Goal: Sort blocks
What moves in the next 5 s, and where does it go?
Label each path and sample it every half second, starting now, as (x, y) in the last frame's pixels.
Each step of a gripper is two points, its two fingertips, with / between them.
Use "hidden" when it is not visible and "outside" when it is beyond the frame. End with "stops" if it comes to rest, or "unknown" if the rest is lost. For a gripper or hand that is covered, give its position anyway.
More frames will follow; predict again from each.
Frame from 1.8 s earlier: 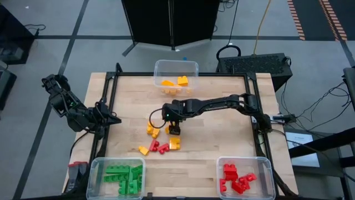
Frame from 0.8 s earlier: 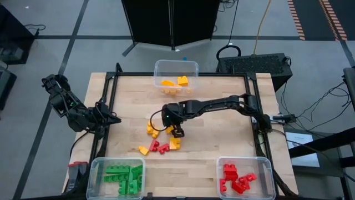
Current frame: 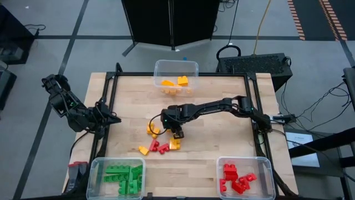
small yellow block: (169, 129) (164, 124) (162, 89) (164, 69) (170, 73) (176, 77) (179, 80) (179, 82) (172, 79) hidden (171, 79)
robot's right gripper: (172, 128)/(171, 122) (167, 124)/(167, 121) (155, 89)/(156, 85) (167, 72)/(169, 69) (170, 76)/(173, 75) (170, 73)/(173, 73) (167, 80)/(171, 79) (164, 81)/(171, 80) (162, 75)/(170, 74) (151, 92)/(153, 83) (147, 118)/(145, 108)

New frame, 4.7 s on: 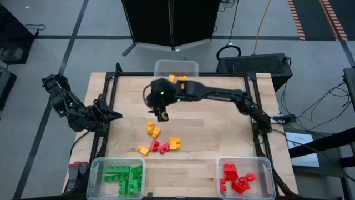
yellow studded block: (150, 127) (150, 127) (150, 127) (150, 127) (149, 127) hidden hidden (146, 116) (149, 92) (162, 69) (173, 66)
robot's right gripper: (148, 110)/(147, 99) (148, 122)/(144, 113) (149, 125)/(144, 117) (150, 126)/(144, 119) (151, 129)/(144, 123) (151, 129)/(146, 124) (152, 125)/(150, 122) (152, 121)/(150, 117) (152, 95)/(152, 91) (165, 67)/(167, 64) (176, 71)/(179, 68)

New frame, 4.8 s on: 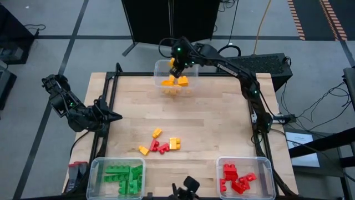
yellow studded block: (172, 63) (174, 71) (176, 79) (177, 82) (178, 85) stops
robot's right gripper: (174, 65)/(177, 63) (176, 76)/(178, 73) (175, 80)/(177, 77) (174, 82)/(178, 77) (165, 79)/(167, 72) (151, 115)/(148, 107) (153, 135)/(149, 127) (156, 136)/(152, 130) (157, 135)/(153, 128) (159, 135)/(154, 129) (160, 135)/(156, 130)

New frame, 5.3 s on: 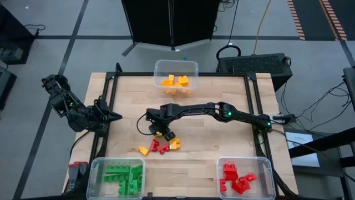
narrow yellow block: (157, 133) (156, 130) (153, 117) (154, 91) (163, 71) (170, 68) (172, 74) (174, 78) stops
robot's right gripper: (160, 135)/(158, 131) (160, 133)/(158, 130) (156, 120)/(154, 116) (155, 95)/(155, 90) (165, 73)/(167, 70) (173, 69)/(176, 66) (176, 80)/(178, 77) (175, 82)/(179, 77) (174, 82)/(179, 77) (175, 77)/(179, 71) (174, 74)/(178, 68)

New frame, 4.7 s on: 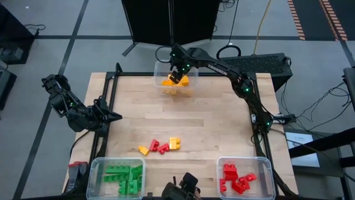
large yellow block: (175, 143) (175, 143) (175, 143) (175, 143) (175, 143) (175, 143) (175, 143) (176, 143) (178, 141) (176, 135) (164, 113)
robot's right gripper: (175, 76)/(179, 70) (170, 71)/(174, 64) (165, 121)/(164, 111) (173, 152)/(172, 143) (172, 151)/(171, 139) (171, 151)/(171, 136) (174, 150)/(174, 137) (172, 147)/(172, 136) (173, 147)/(173, 137) (170, 140)/(171, 130) (160, 115)/(163, 104)

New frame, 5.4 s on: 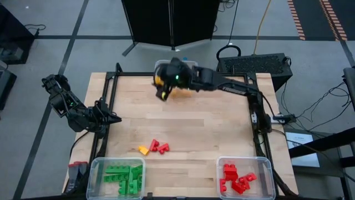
large yellow block: (159, 80) (163, 69) (167, 57) (169, 67) (171, 73) (171, 75) (171, 77) (169, 78) (167, 79) stops
robot's right gripper: (153, 84)/(158, 73) (160, 59)/(167, 51) (162, 57)/(168, 50) (162, 64)/(168, 58) (163, 71)/(169, 64) (165, 74)/(170, 68) (164, 77)/(170, 69) (163, 78)/(169, 70) (164, 76)/(170, 68) (165, 70)/(171, 60) (164, 67)/(169, 54)

